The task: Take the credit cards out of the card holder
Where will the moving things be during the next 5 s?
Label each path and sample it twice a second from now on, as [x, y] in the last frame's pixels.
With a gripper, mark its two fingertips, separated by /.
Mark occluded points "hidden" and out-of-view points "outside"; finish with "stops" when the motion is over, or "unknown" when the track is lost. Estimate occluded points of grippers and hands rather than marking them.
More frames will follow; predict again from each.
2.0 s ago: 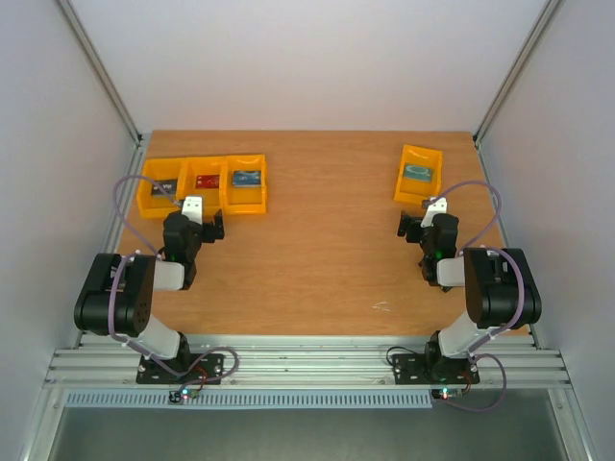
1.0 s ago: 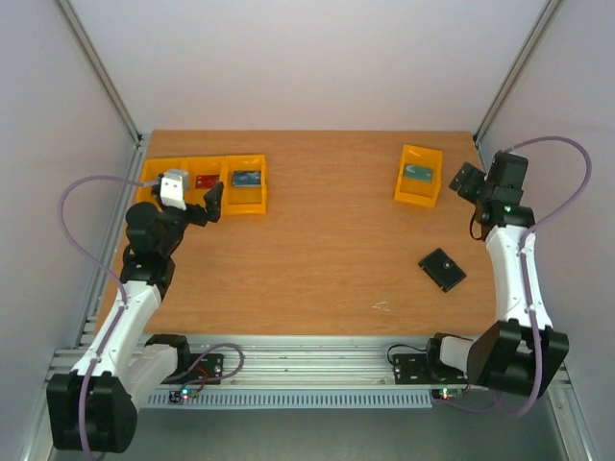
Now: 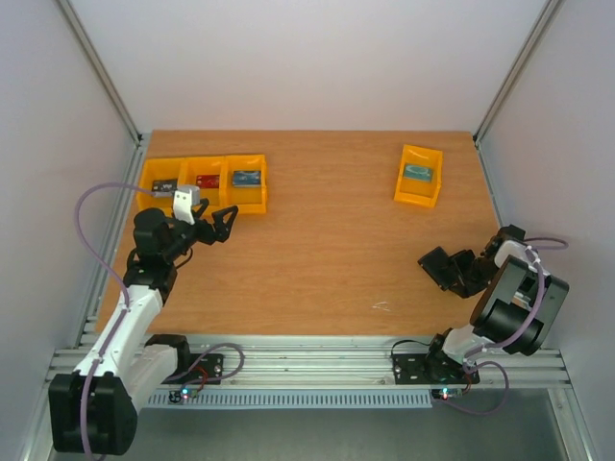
black card holder: [442, 269] [429, 254] [384, 211] [308, 120] [267, 128] [263, 135] [260, 156] [257, 160] stops
robot's left gripper: [208, 200]/[236, 207] [209, 201]/[237, 209] [208, 185]/[234, 188] [233, 151]/[250, 164] [251, 141]/[262, 153] [260, 147]/[261, 148] [260, 167]/[263, 168] stops
robot's right gripper: [438, 270]/[452, 285] [433, 267]/[434, 268] [395, 231]/[396, 231] [320, 137]/[321, 137] [284, 148]/[284, 148] [292, 169]/[301, 152] [285, 183]/[295, 157] [276, 173]/[281, 158] [273, 165]/[278, 149] [271, 161]/[273, 147] [269, 161]/[272, 143]

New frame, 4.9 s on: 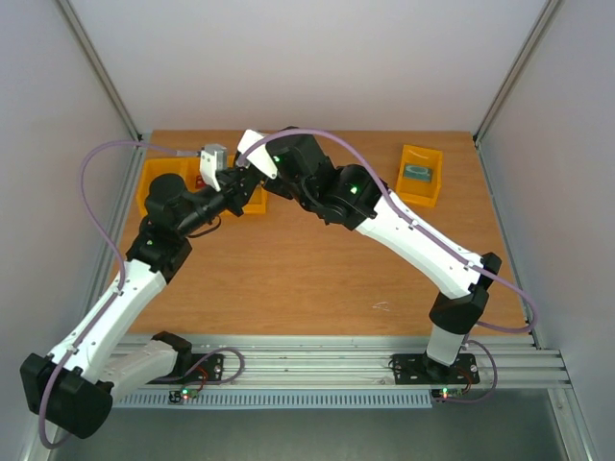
black card holder: [255, 159] [267, 174] [280, 188] [291, 201] [293, 211] [293, 225] [290, 234] [290, 236] [290, 232] [297, 211] [323, 185]
robot's left gripper: [261, 168]/[264, 170] [262, 170]/[265, 171] [274, 187]/[276, 189] [285, 208]/[286, 212] [287, 216]/[287, 219] [289, 230]/[288, 234] [287, 236]/[286, 241] [287, 239]/[286, 244] [289, 235]/[288, 240] [288, 203]/[291, 236] [271, 184]/[290, 213]
robot's right gripper: [270, 161]/[272, 144] [270, 157]/[271, 152] [294, 144]/[294, 144] [317, 196]/[322, 173] [339, 233]/[345, 200] [330, 244]/[333, 208] [322, 251]/[322, 209] [313, 267]/[308, 225] [301, 243]/[300, 240] [306, 226]/[307, 222] [337, 193]/[341, 190]

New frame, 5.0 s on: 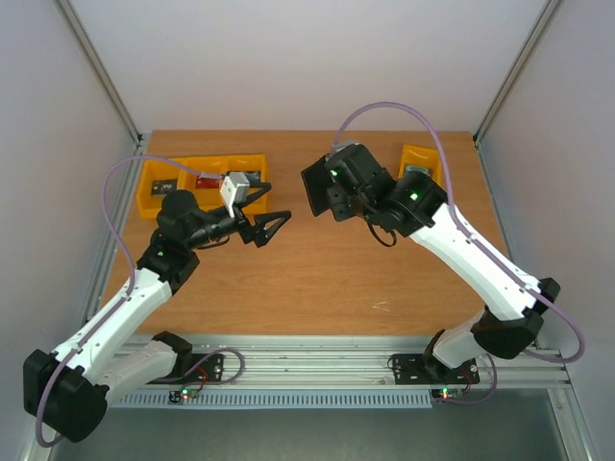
black card holder: [324, 184] [296, 192] [283, 200] [282, 202] [285, 206] [289, 206] [289, 206] [287, 203] [290, 199] [292, 202] [292, 207]
robot's left gripper: [272, 185]/[291, 213] [272, 190]/[294, 209] [279, 193]/[288, 202] [286, 202]/[286, 203] [285, 202]/[285, 202] [286, 205]/[287, 205] [288, 207]/[288, 207] [281, 193]/[296, 222] [290, 208]/[290, 209] [290, 210]/[290, 211] [293, 219]/[293, 220]
robot's right gripper: [340, 191]/[343, 189] [314, 194]/[317, 192] [302, 209]/[304, 206] [300, 220]/[307, 202] [309, 218]/[320, 195] [316, 218]/[327, 196] [299, 212]/[301, 205] [293, 206]/[294, 203] [294, 208]/[299, 195] [320, 223]/[328, 200] [322, 221]/[332, 193]

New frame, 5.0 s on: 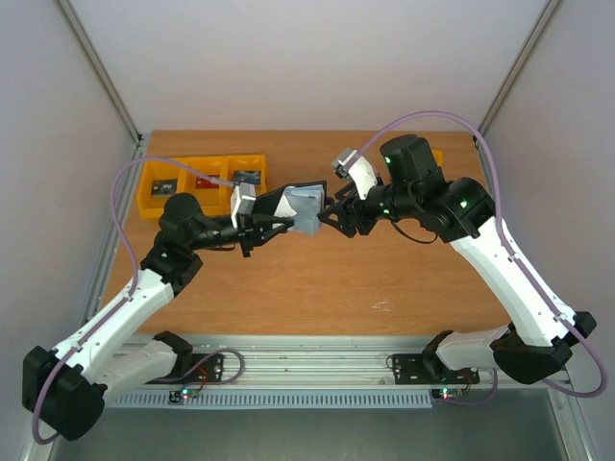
black card holder: [292, 206] [293, 213] [291, 209] [291, 180] [280, 187] [289, 207] [285, 218] [266, 220] [263, 213] stops
robot's left gripper: [293, 218]/[293, 220] [293, 224]/[293, 225] [291, 208]/[294, 227] [269, 181]/[293, 210] [259, 174]/[290, 199] [266, 181]/[286, 213] [282, 217]/[282, 217] [262, 220]/[262, 220] [263, 215]/[263, 215] [262, 215]/[262, 215] [266, 223]/[266, 223]
robot's right gripper: [322, 221]/[332, 194] [317, 227]/[329, 185] [301, 214]/[302, 212] [307, 188]/[310, 185] [291, 194]/[293, 191] [303, 215]/[304, 211] [301, 225]/[301, 221] [304, 236]/[309, 202] [297, 218]/[307, 188] [301, 215]/[308, 189] [287, 214]/[299, 182]

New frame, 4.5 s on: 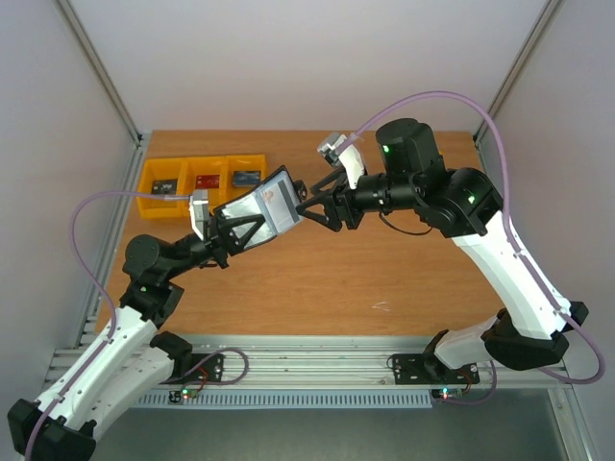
robot's left gripper: [262, 215]/[263, 215] [266, 223]/[266, 223] [265, 221]/[265, 222] [265, 218]/[265, 218] [265, 217]/[265, 217] [264, 217]/[264, 218] [268, 225]/[268, 225] stops
robot's right gripper: [300, 215]/[308, 189] [287, 215]/[299, 182] [285, 220]/[289, 202] [273, 238]/[274, 219] [288, 224]/[292, 211] [285, 226]/[290, 211] [308, 226]/[313, 208] [293, 226]/[300, 200] [289, 221]/[296, 201] [283, 230]/[287, 213] [266, 244]/[268, 226]

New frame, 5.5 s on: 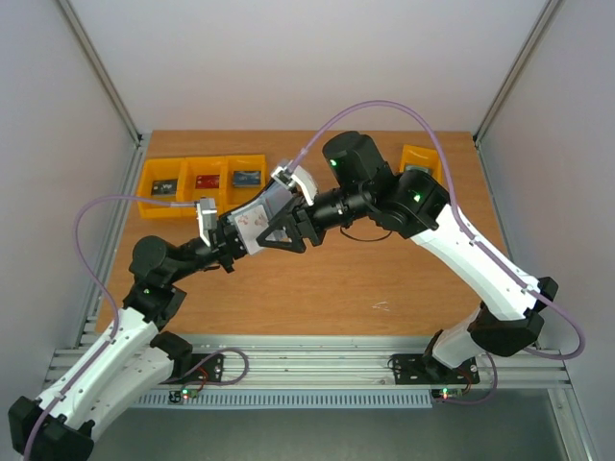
black card holder: [260, 215] [262, 218] [263, 221] [269, 220] [267, 213] [264, 206] [260, 201] [261, 191] [260, 178] [280, 171] [292, 173]
robot's left gripper: [267, 221]/[267, 221] [268, 222]/[268, 222] [270, 227]/[270, 227] [274, 228]/[274, 229] [272, 221]/[272, 221] [270, 213]/[270, 214] [269, 205]/[269, 206] [262, 196]/[262, 197] [261, 185]/[261, 185] [261, 173]/[261, 193] [271, 189]/[274, 225]
robot's right gripper: [263, 248]/[266, 223] [271, 241]/[278, 216] [292, 233]/[306, 198] [297, 225]/[306, 185] [295, 227]/[300, 184] [296, 223]/[300, 181] [290, 217]/[294, 177] [295, 205]/[299, 169] [274, 200]/[275, 177] [286, 186]/[286, 183] [313, 187]/[314, 183]

